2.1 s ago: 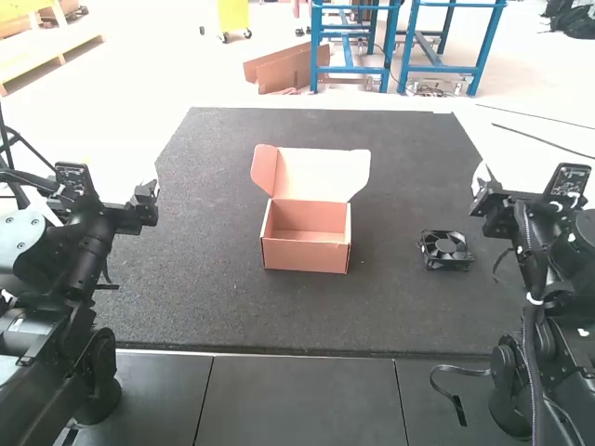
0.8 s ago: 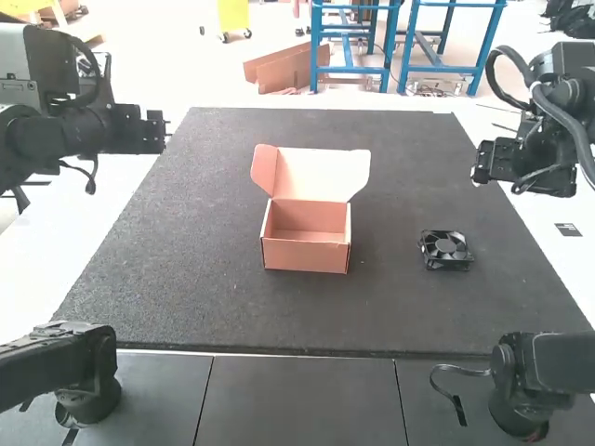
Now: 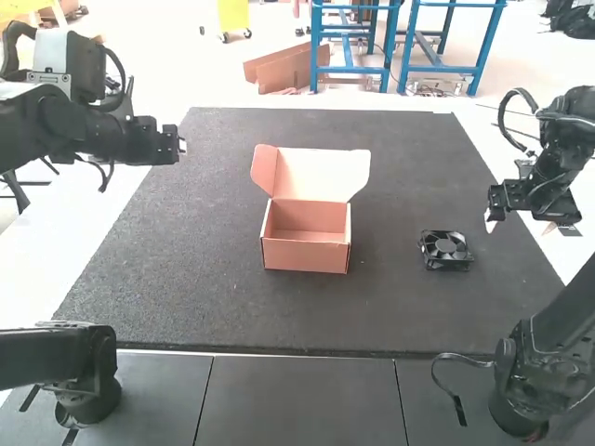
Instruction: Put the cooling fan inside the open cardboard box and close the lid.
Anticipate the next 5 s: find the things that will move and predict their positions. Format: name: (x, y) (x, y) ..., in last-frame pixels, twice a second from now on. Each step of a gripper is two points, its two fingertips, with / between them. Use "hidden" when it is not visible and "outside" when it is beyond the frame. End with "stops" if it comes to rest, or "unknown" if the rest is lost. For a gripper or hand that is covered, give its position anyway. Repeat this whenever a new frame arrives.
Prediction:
black cooling fan: (446, 250) (446, 250) (446, 250) (446, 250) (448, 249) (449, 236) (431, 180) (353, 173) (320, 191) (310, 205) (309, 221)
robot's left gripper: (133, 153)/(181, 149) (136, 147)/(184, 142) (136, 144)/(185, 139) (137, 143)/(185, 138) (137, 142)/(185, 137) (137, 140)/(185, 135) (141, 159)/(188, 157) (142, 163)/(189, 162) (140, 159)/(187, 157) stops
robot's right gripper: (493, 228)/(539, 229) (474, 244)/(516, 247) (469, 241)/(508, 244) (460, 247)/(498, 251) (470, 250)/(474, 251) (471, 245)/(471, 245) (456, 179)/(456, 179) (379, 180)/(379, 180) (341, 193)/(341, 193) (333, 208)/(333, 208) (330, 218)/(330, 218)

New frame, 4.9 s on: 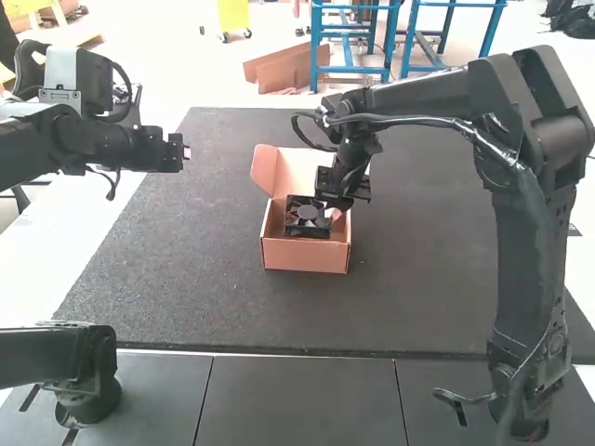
black cooling fan: (309, 216) (312, 238) stops
robot's left gripper: (138, 155)/(185, 154) (138, 156)/(185, 155) (144, 152)/(192, 152) (167, 155)/(212, 156) (183, 143)/(226, 145) (195, 146)/(236, 148) (225, 149)/(262, 154) (233, 152)/(271, 156) (234, 153)/(271, 157) (236, 163)/(273, 168) (231, 151)/(270, 156)
robot's right gripper: (330, 216)/(330, 216) (320, 215)/(332, 217) (289, 164)/(328, 173) (342, 136)/(381, 138) (363, 143)/(401, 145) (348, 143)/(384, 146) (344, 151)/(375, 154) (356, 151)/(362, 152) (359, 153)/(359, 153) (350, 156)/(350, 156) (353, 163)/(353, 163)

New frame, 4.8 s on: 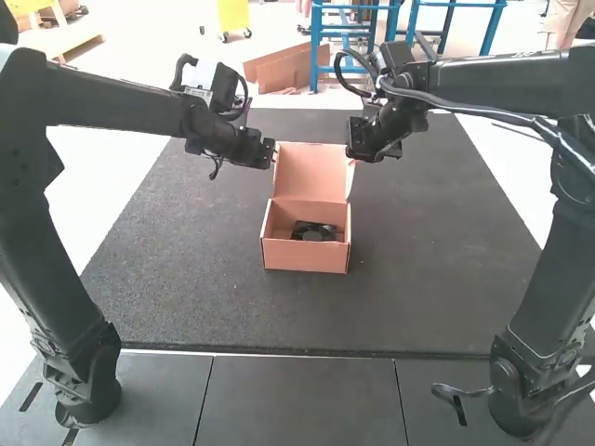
cardboard box with hinged lid: (308, 208) (308, 207) (307, 208) (306, 212) (305, 220) (305, 224) (305, 224) (305, 224) (305, 233) stops
robot's left gripper: (233, 154)/(272, 158) (230, 163)/(268, 168) (227, 165)/(266, 170) (229, 169)/(268, 174) (223, 193)/(262, 201) (197, 166)/(240, 175) (218, 125)/(260, 133) (250, 141)/(290, 153) (245, 182)/(283, 195) (252, 213)/(288, 228) (230, 82)/(276, 88)
robot's right gripper: (350, 160)/(350, 160) (356, 170)/(356, 170) (356, 175)/(356, 175) (346, 196)/(346, 196) (345, 222)/(345, 222) (329, 221)/(368, 218) (378, 157)/(420, 155) (422, 183)/(466, 182) (418, 191)/(461, 194) (416, 195)/(459, 197) (410, 190)/(452, 194)

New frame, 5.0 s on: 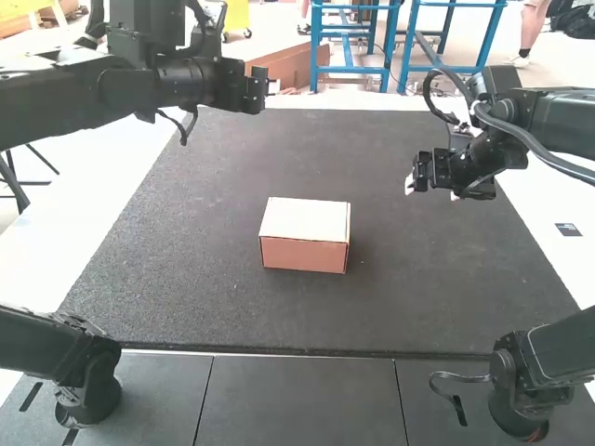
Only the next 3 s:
robot's left gripper: (230, 82)/(276, 88) (193, 105)/(240, 113) (147, 134)/(199, 143) (145, 163)/(196, 175) (159, 196)/(206, 207) (133, 206)/(182, 209) (118, 207)/(169, 208)
robot's right gripper: (410, 190)/(452, 194) (418, 154)/(461, 153) (456, 148)/(510, 145) (470, 154)/(531, 148) (442, 217)/(491, 213) (454, 216)/(505, 216) (466, 215)/(518, 217)

